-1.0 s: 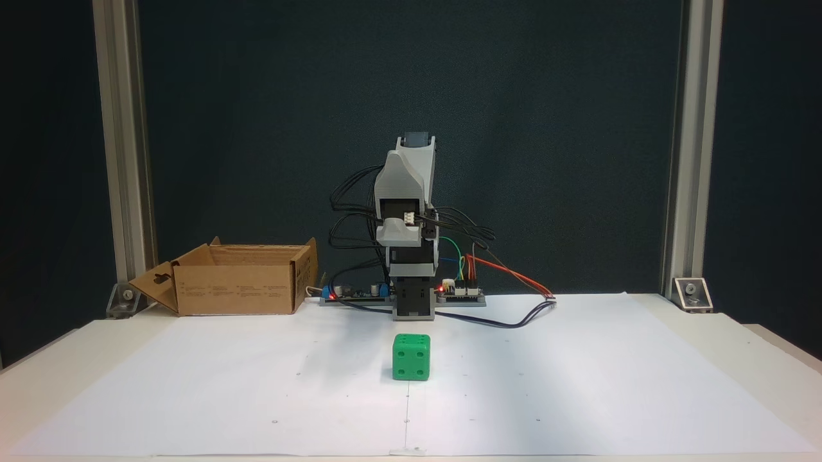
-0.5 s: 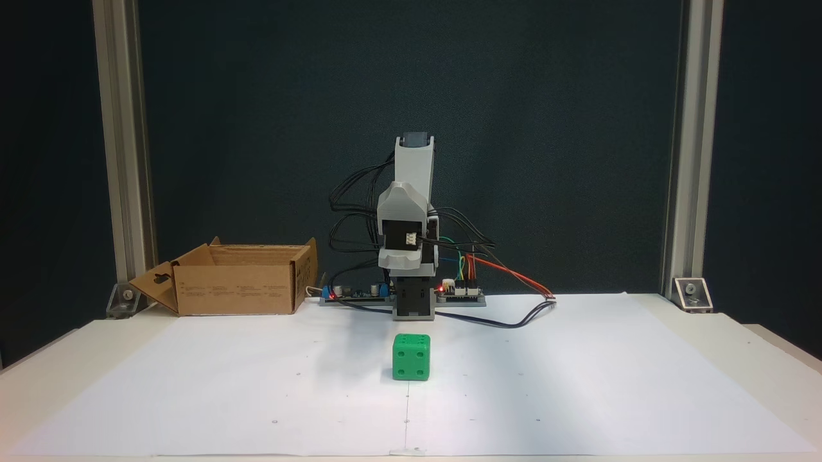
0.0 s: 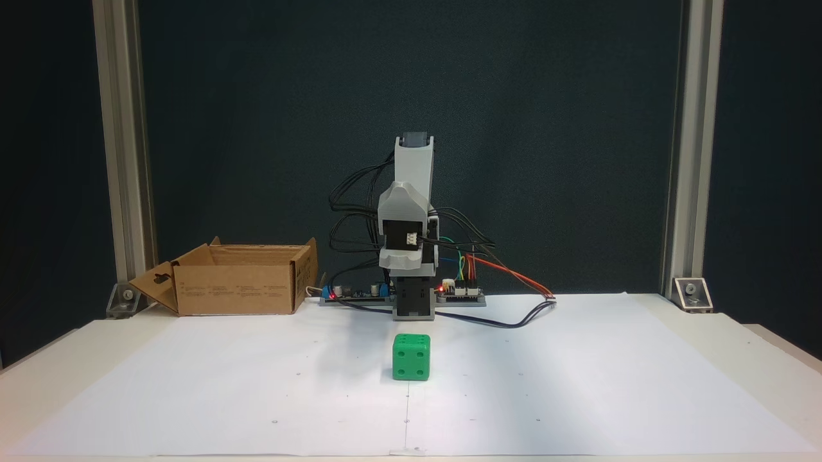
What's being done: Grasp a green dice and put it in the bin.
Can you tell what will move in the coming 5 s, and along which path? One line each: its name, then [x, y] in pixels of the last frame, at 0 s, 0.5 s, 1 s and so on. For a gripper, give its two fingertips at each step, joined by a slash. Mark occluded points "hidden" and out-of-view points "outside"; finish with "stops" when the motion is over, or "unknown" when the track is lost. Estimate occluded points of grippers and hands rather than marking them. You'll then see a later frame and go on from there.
gripper: [409, 166]/[405, 217] [410, 159]/[406, 209] [407, 200]/[404, 255] [400, 181]/[402, 230] [394, 217]/[405, 238] [391, 276]/[403, 284] [400, 310]/[409, 311] [421, 324]/[425, 322] [421, 349]/[425, 346] [420, 379]/[424, 371] [414, 388]/[420, 380]

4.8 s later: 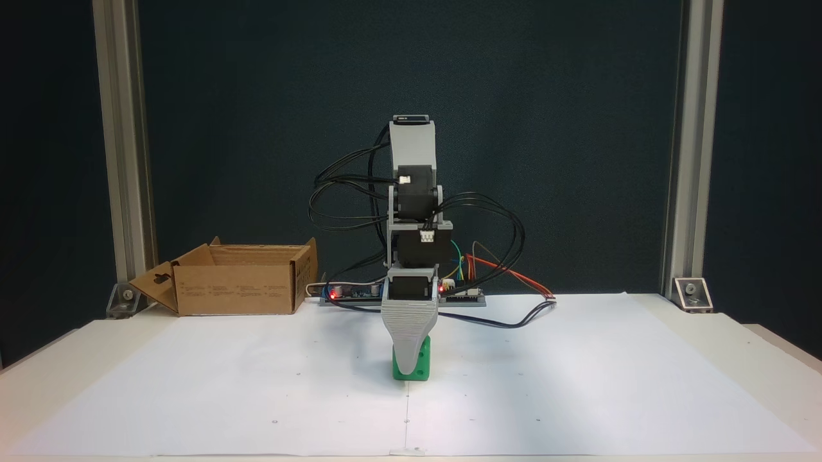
green dice: [411, 357] [411, 357] [411, 309] [397, 257] [309, 200] [248, 201] [256, 234] hidden hidden hidden hidden
gripper: [417, 387]/[422, 379] [410, 389]/[417, 381] [418, 393]/[421, 388] [409, 224]/[413, 243] [246, 145]/[257, 170] [194, 171]/[210, 187] [212, 239]/[232, 248] [164, 144]/[193, 181] [291, 89]/[309, 148] [410, 111]/[414, 172] [400, 102]/[403, 161]

